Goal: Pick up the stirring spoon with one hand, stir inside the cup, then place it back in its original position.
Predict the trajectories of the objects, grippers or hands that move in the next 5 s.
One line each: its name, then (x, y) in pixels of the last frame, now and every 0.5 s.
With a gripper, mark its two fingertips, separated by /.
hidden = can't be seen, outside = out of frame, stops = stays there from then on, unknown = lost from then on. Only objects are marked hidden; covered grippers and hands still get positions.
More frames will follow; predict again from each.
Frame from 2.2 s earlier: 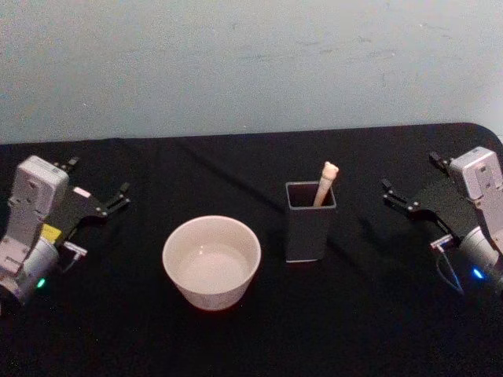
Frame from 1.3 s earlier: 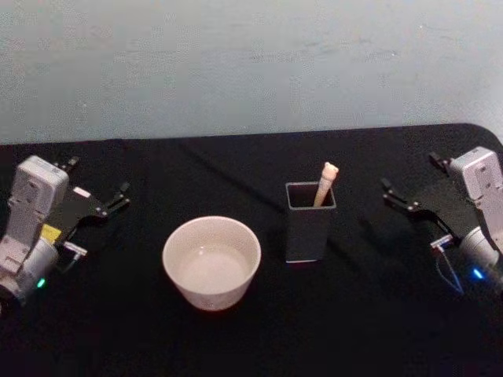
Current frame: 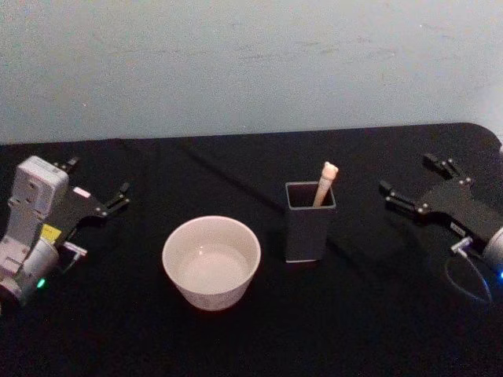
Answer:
metal spoon with beige handle: (315, 210) (315, 210) (315, 210) (315, 210) (315, 210) (315, 210) (315, 210) (316, 208) (317, 204) (318, 200) (323, 180)
robot's right gripper: (385, 185)/(428, 159) (351, 196)/(390, 168) (324, 189)/(361, 165) (311, 179)/(347, 159) (309, 180)/(345, 160) (309, 180)/(345, 160) (314, 177)/(340, 162) (323, 172)/(333, 167) (324, 172)/(332, 167) (324, 170)/(332, 165) (334, 142)/(342, 138)

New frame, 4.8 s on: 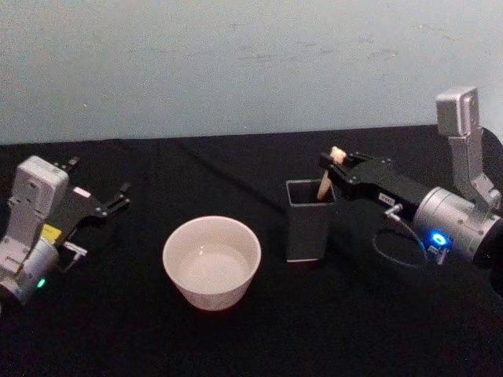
metal spoon with beige handle: (319, 198) (328, 154) (328, 120) (292, 141) (261, 190) (250, 227) (221, 251) (225, 237) (230, 224) (228, 234) (222, 258)
robot's right gripper: (328, 157)/(336, 152) (346, 114)/(355, 110) (350, 70)/(359, 67) (299, 94)/(307, 91) (267, 149)/(275, 143) (250, 188)/(257, 181) (219, 217)/(226, 208) (197, 206)/(204, 198) (215, 181)/(222, 174) (239, 196)/(246, 187) (219, 228)/(226, 219)

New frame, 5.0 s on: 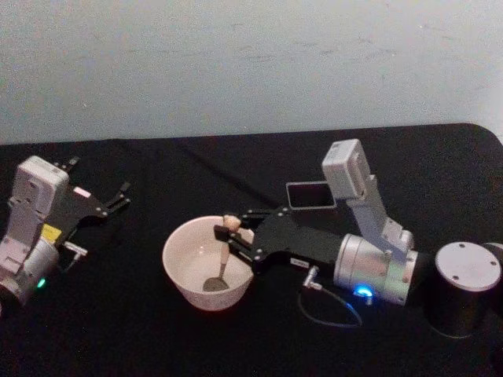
metal spoon with beige handle: (222, 258) (211, 249) (223, 228) (236, 226) (219, 246) (215, 238) (219, 213) (237, 225) (219, 246) (211, 229) (216, 217)
robot's right gripper: (219, 228)/(226, 219) (201, 219)/(208, 210) (213, 184)/(221, 176) (235, 189)/(242, 181) (219, 224)/(225, 214) (196, 205)/(203, 196) (213, 177)/(221, 170) (232, 192)/(239, 184) (213, 211)/(220, 202) (195, 197)/(203, 189) (219, 185)/(227, 177)

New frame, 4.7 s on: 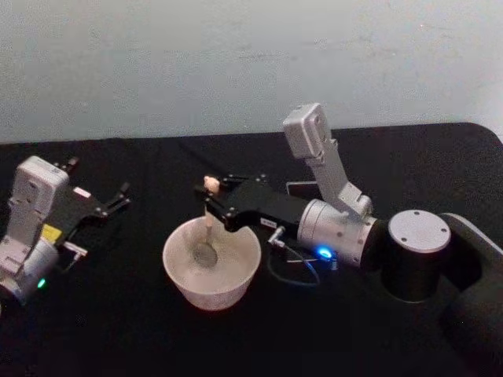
metal spoon with beige handle: (208, 222) (221, 213) (234, 204) (257, 161) (309, 136) (335, 144) (332, 168) (325, 188) (320, 204) stops
robot's right gripper: (202, 188)/(210, 180) (228, 188)/(236, 181) (235, 172)/(243, 166) (263, 117)/(272, 113) (328, 85)/(337, 82) (354, 99)/(363, 95) (342, 127)/(350, 122) (330, 150)/(339, 145) (324, 165)/(332, 160) stops

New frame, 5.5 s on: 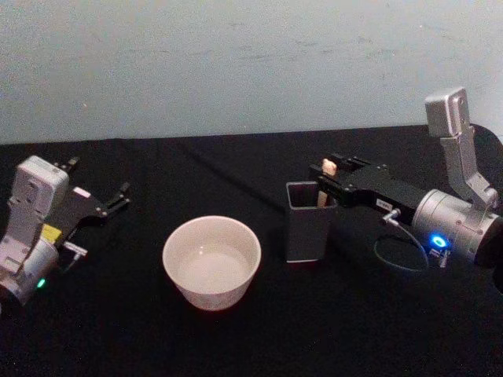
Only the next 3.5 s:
robot's right gripper: (317, 169)/(334, 159) (309, 174)/(342, 155) (309, 163)/(346, 143) (358, 105)/(407, 90) (368, 185)/(414, 167) (367, 191)/(412, 174) stops

